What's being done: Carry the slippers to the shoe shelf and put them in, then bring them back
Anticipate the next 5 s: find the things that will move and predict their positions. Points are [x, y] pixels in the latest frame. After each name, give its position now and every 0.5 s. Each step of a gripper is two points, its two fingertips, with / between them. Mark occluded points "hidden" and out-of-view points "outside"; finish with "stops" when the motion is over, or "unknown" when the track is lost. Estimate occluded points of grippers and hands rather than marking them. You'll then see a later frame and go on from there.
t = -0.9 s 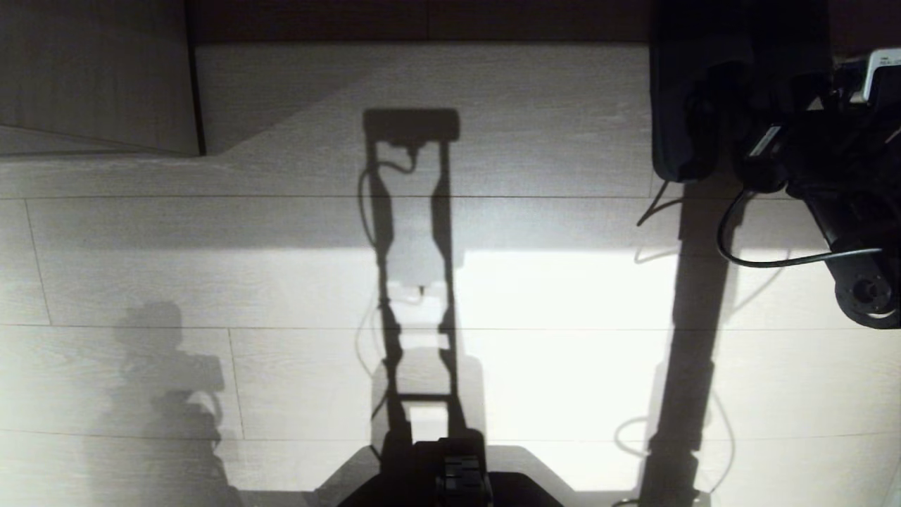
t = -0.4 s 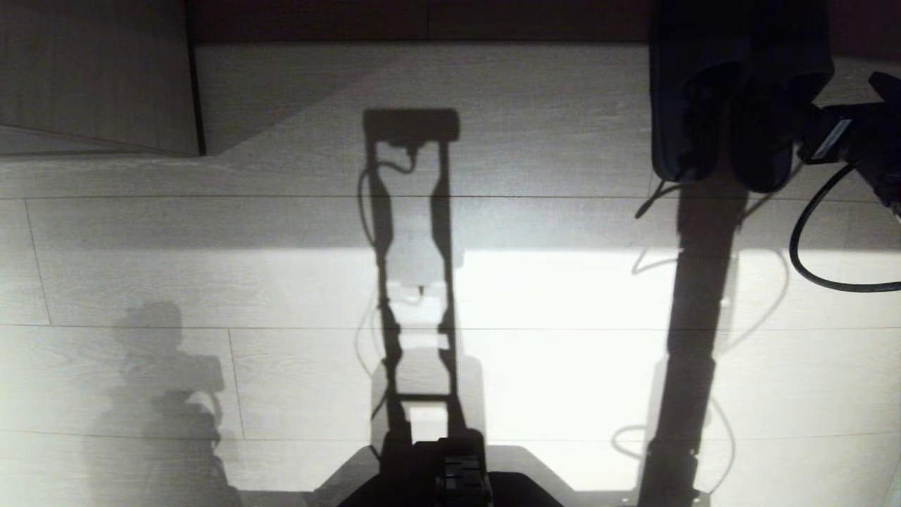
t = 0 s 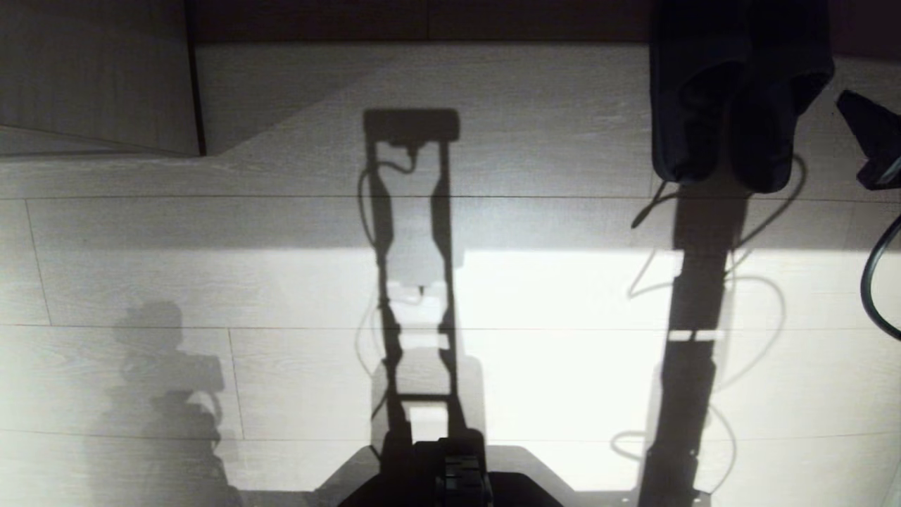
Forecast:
robot's right gripper: [858, 94]/outside outside outside outside outside stops

